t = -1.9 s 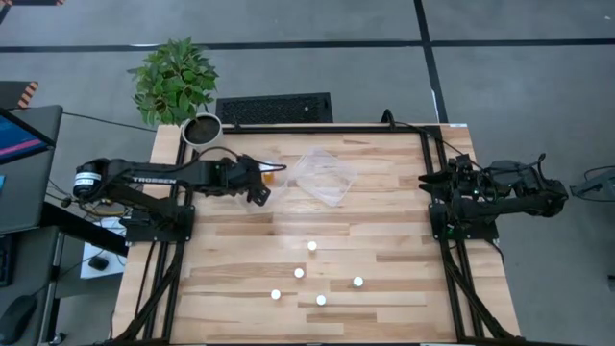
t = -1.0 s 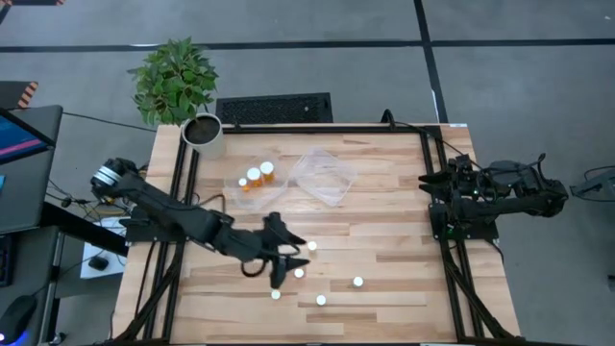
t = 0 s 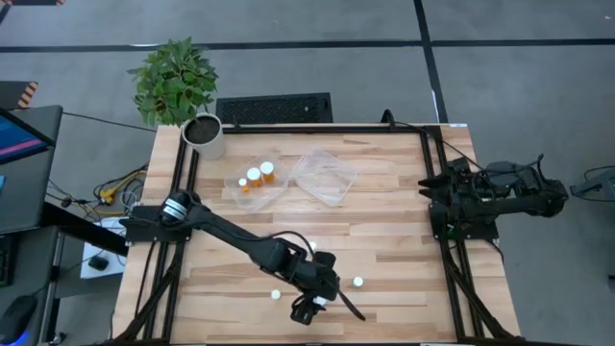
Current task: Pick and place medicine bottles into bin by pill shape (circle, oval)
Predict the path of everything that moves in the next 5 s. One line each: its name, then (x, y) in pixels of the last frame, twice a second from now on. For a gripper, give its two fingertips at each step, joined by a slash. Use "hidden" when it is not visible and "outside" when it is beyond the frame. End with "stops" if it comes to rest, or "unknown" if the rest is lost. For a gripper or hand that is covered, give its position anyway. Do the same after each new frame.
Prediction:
robot's left gripper: (332, 289)/(326, 307) (329, 294)/(323, 311) (327, 296)/(320, 312) (326, 296)/(319, 310) (327, 295)/(320, 309) (327, 296)/(321, 308) (326, 297)/(322, 306) (325, 300)/(324, 302) (324, 300)/(324, 300) (324, 292)/(321, 299) (323, 283)/(319, 295)

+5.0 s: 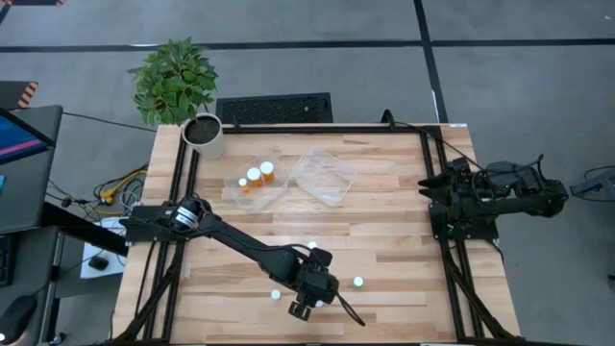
robot's left gripper: (323, 283)/(319, 295) (323, 282)/(316, 298) (323, 282)/(315, 299) (325, 283)/(317, 300) (325, 284)/(317, 301) (327, 286)/(320, 303) (328, 293)/(320, 311) (329, 295)/(321, 313) (330, 296)/(322, 313) (329, 300)/(321, 317) (326, 301)/(319, 315)

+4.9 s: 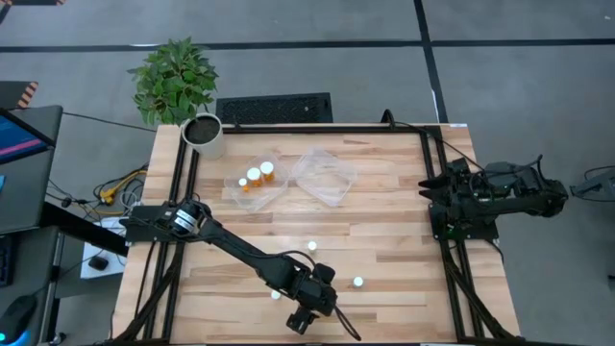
robot's left gripper: (326, 301)/(319, 315) (326, 297)/(319, 310) (323, 300)/(320, 306) (322, 292)/(319, 298) (308, 229)/(307, 236) (267, 188)/(269, 194) (258, 184)/(261, 189) (265, 179)/(268, 184) stops

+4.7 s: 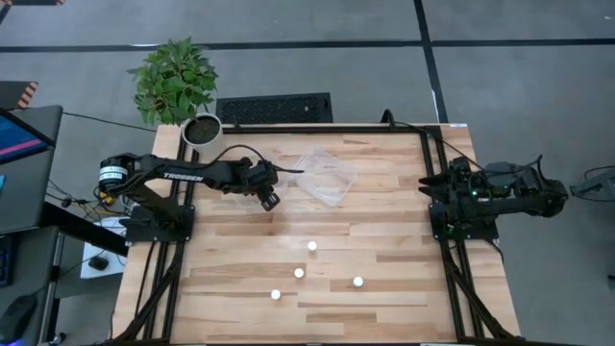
robot's left gripper: (266, 182)/(270, 186) (266, 183)/(270, 187) (267, 181)/(274, 190) (265, 178)/(273, 186) (263, 174)/(272, 182) (266, 172)/(274, 181) (279, 194)/(283, 204) (276, 227)/(278, 237) (269, 253)/(270, 263) (277, 275)/(277, 288) (286, 287)/(285, 304)

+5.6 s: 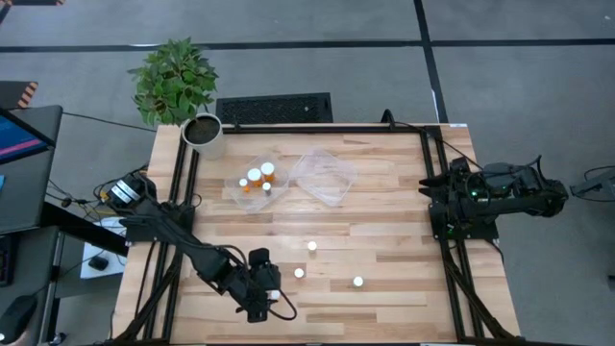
robot's left gripper: (278, 279)/(278, 299) (279, 279)/(278, 299) (278, 282)/(276, 302) (280, 283)/(276, 303) (279, 287)/(276, 299) (278, 290)/(277, 295) (271, 283)/(271, 290) (269, 261)/(270, 267) (286, 191)/(288, 197) (307, 148)/(310, 153) (316, 157)/(319, 162)

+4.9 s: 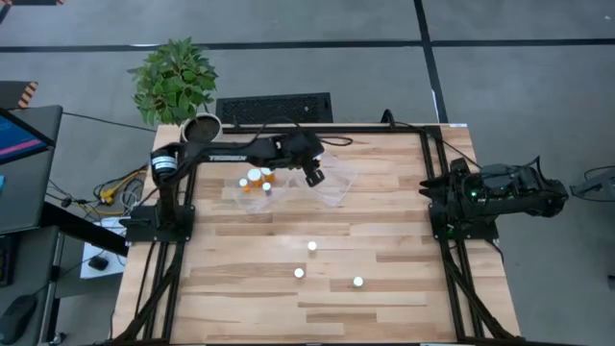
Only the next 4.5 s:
robot's left gripper: (315, 156)/(318, 161) (316, 161)/(318, 166) (313, 162)/(315, 167) (313, 162)/(315, 166) (313, 162)/(316, 167) (314, 164)/(316, 169) (313, 165)/(316, 171) (316, 159)/(321, 170) (322, 167)/(325, 179) (322, 170)/(324, 182)

